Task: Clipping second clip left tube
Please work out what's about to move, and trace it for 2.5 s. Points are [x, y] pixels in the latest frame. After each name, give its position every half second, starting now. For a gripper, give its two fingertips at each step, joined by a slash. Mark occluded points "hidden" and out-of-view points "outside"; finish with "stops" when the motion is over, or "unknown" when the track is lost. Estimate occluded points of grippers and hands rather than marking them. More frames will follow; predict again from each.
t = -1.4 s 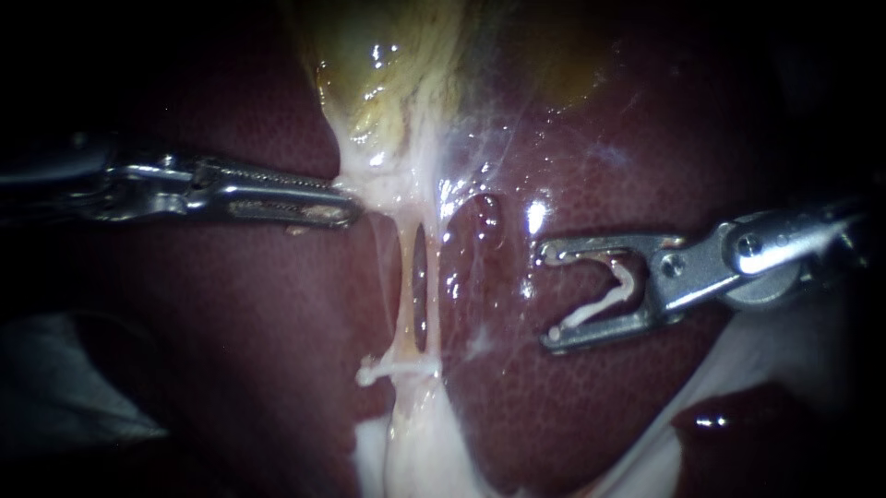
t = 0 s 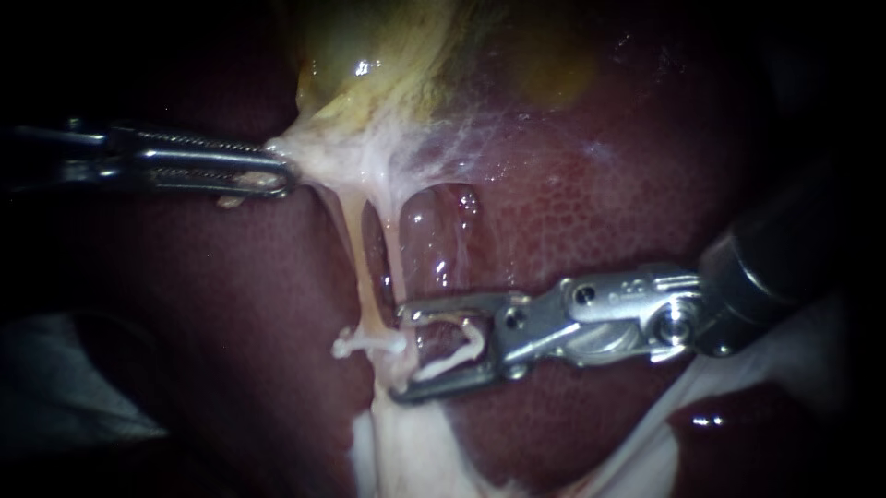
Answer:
white surgical clip: [446, 347] [418, 342] [390, 336] [365, 339] [354, 367] [349, 367]
right gripper: [399, 313]/[395, 394] [371, 309]/[368, 388] [342, 306]/[342, 382] [316, 311]/[318, 387] [304, 345]/[306, 414] [297, 359]/[299, 388]

